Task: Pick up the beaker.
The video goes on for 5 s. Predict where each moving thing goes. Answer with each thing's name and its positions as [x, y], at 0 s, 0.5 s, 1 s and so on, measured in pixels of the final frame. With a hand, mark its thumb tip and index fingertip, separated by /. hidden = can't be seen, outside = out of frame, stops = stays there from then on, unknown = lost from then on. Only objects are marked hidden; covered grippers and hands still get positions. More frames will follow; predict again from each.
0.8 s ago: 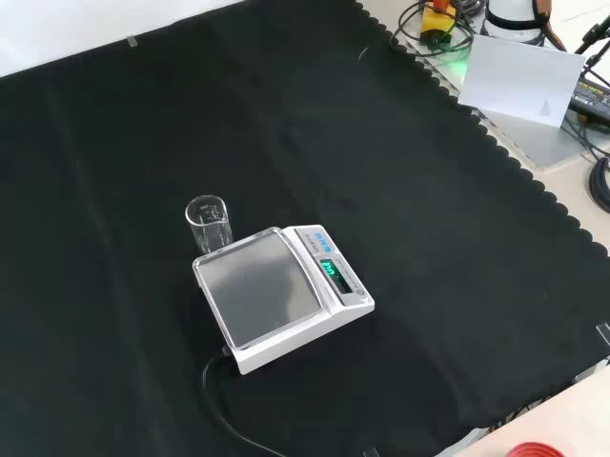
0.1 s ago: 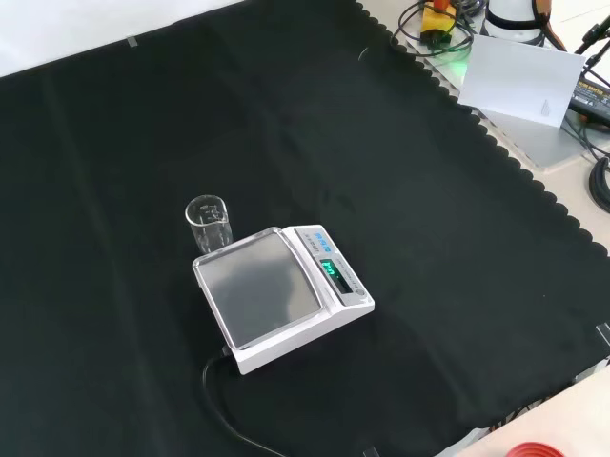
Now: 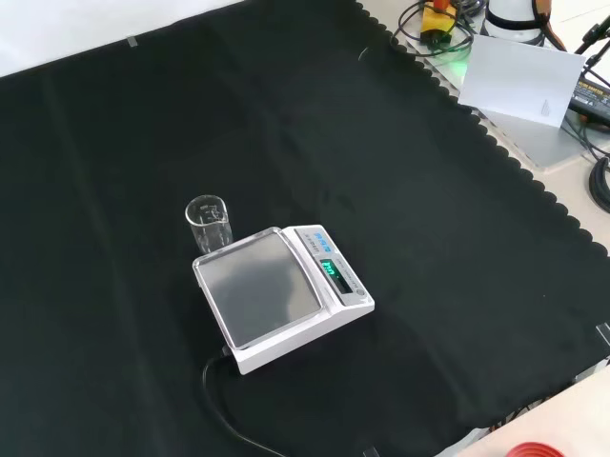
clear glass beaker: [210, 225] [210, 225] [210, 225] [210, 225] [210, 225] [210, 225] [210, 225] [210, 225] [210, 225] [210, 225] [225, 219]
white robot hand: outside outside outside [235, 100]/[154, 82] [222, 137]/[138, 126] [224, 168]/[137, 164] [243, 191]/[156, 196] [259, 211]/[176, 223] [261, 219]/[181, 229] [258, 225]/[181, 235] [256, 226]/[200, 228]

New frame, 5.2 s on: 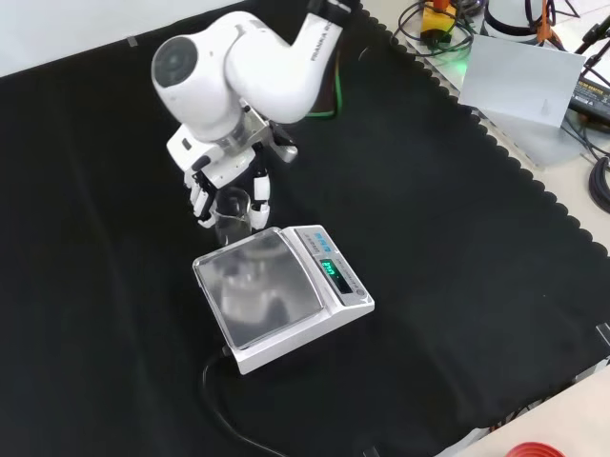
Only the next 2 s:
clear glass beaker: [232, 217] [224, 202] [227, 201] [232, 203] [235, 204]
white robot hand: [256, 226]/[208, 225] [248, 216]/[198, 205] [253, 216]/[200, 203] [261, 217]/[205, 205] [266, 218]/[208, 207]

